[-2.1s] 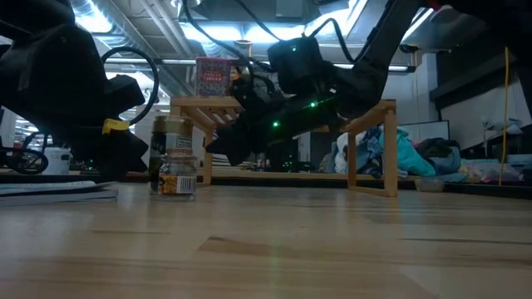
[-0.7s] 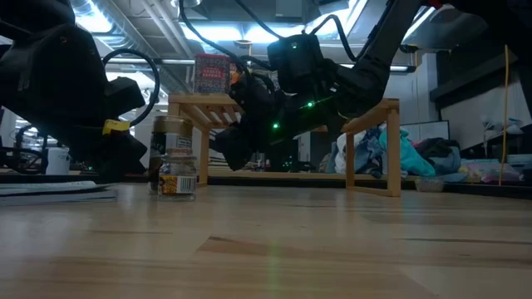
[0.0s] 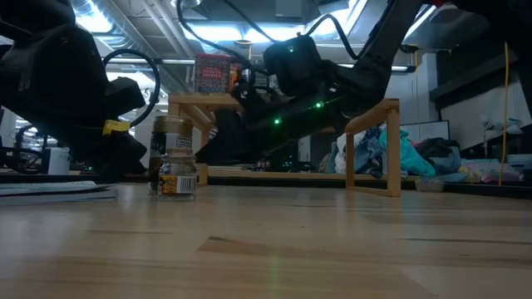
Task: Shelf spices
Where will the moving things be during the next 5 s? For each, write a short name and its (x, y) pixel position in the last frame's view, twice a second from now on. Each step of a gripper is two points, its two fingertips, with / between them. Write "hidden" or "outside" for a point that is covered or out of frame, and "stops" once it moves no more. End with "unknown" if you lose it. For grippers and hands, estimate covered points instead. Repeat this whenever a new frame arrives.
dark spice canister with gold lid: (170, 155) (170, 155) (169, 155) (162, 156) (166, 155) (170, 155) (173, 155) (173, 155) (176, 155) (178, 155) (181, 155)
robot's left gripper: (145, 169)/(145, 169) (145, 169)/(145, 169) (137, 166)/(137, 166) (144, 164)/(144, 164) (161, 168)/(161, 168) (159, 166)/(159, 166) (154, 156)/(154, 156) (165, 155)/(165, 155) (168, 159)/(168, 159) stops
robot's right gripper: (195, 151)/(207, 154) (188, 149)/(200, 151) (180, 130)/(194, 131) (176, 132)/(189, 134) (177, 131)/(191, 133) (188, 159)/(201, 159) (182, 150)/(199, 152) (178, 140)/(196, 143) stops

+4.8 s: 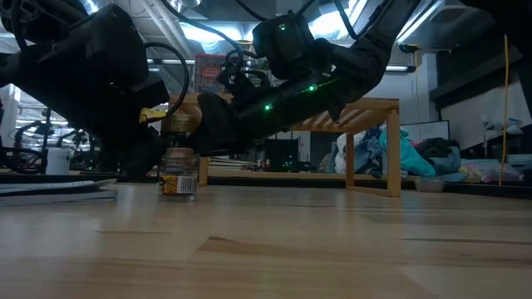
dark spice canister with gold lid: (180, 155) (184, 155) (198, 154) (197, 153) (195, 152) (193, 152) (190, 151) (173, 130) (161, 103) (165, 76) (184, 49)
robot's left gripper: (172, 158)/(172, 158) (173, 159)/(173, 159) (184, 154)/(184, 154) (182, 155)/(182, 155) (176, 158)/(176, 158) (174, 159)/(174, 159) (150, 163)/(150, 163) (143, 162)/(143, 162) (136, 160)/(136, 160) (127, 157)/(127, 157) (125, 158)/(125, 158)
robot's right gripper: (180, 139)/(199, 143) (179, 137)/(200, 144) (172, 131)/(195, 140) (172, 136)/(193, 144) (174, 140)/(195, 148) (174, 140)/(194, 147) (167, 134)/(186, 143) (150, 115)/(170, 126) (132, 89)/(154, 101) (141, 62)/(160, 73) (163, 36)/(179, 48)

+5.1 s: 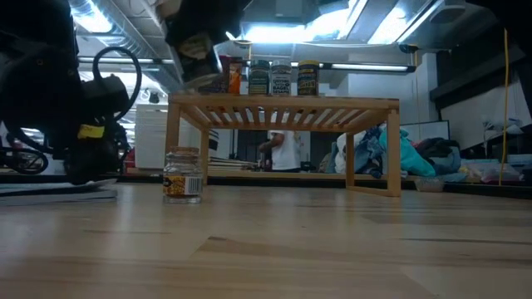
dark spice canister with gold lid: (188, 43) (211, 27) (219, 30) (239, 20) (269, 8) (313, 3) (321, 8) (332, 32) (336, 63) (337, 75) (337, 77)
robot's right gripper: (170, 32)/(184, 44) (197, 19)/(207, 31) (207, 23)/(215, 34) (225, 11)/(233, 25) outside/(263, 9) outside (310, 3)/(317, 8) (317, 28)/(327, 36) (322, 56)/(331, 64) (325, 70)/(335, 77) (322, 73)/(331, 80)

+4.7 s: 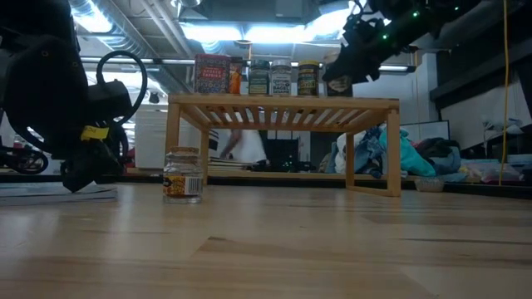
robot's left gripper: (122, 170)/(122, 170) (122, 170)/(122, 170) (122, 170)/(122, 170) (122, 170)/(122, 170) (122, 170)/(122, 170) (122, 170)/(122, 170) (122, 170)/(122, 170) (124, 171)/(124, 171) (133, 172)/(133, 172) (158, 165)/(158, 165) (160, 125)/(160, 125)
robot's right gripper: (324, 71)/(333, 78) (322, 73)/(331, 80) (321, 71)/(330, 80) (323, 75)/(334, 84) (334, 44)/(344, 60) outside/(354, 9) outside outside outside outside outside

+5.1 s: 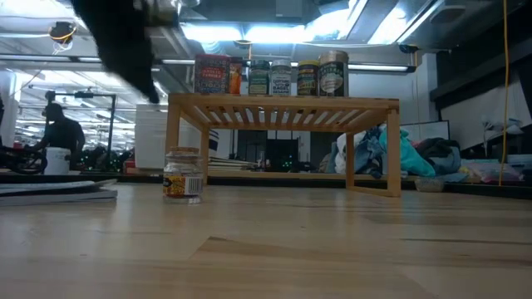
robot's left gripper: (158, 104)/(158, 104) (105, 56)/(105, 56) (91, 58)/(91, 58) (116, 109)/(112, 93) (134, 152)/(130, 142) (151, 169)/(149, 161) (166, 164)/(164, 156) (167, 162)/(164, 153) (169, 161)/(169, 150) stops
robot's right gripper: outside outside outside outside outside/(370, 23) (395, 19)/(383, 56) (404, 34)/(389, 74) (408, 35)/(390, 76) (420, 30)/(393, 76) stops

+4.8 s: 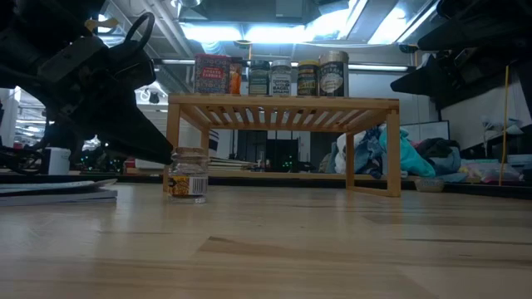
small glass jar with cork lid: (189, 175) (197, 175) (205, 175) stops
robot's left gripper: (172, 159)/(169, 151) (171, 161)/(169, 151) (173, 168)/(174, 161) (174, 160)/(173, 150) (179, 167)/(178, 161) (183, 172)/(178, 168) (186, 160)/(178, 153) (180, 175)/(176, 171) (196, 167)/(194, 164) (196, 158)/(193, 154) (187, 165)/(185, 162)

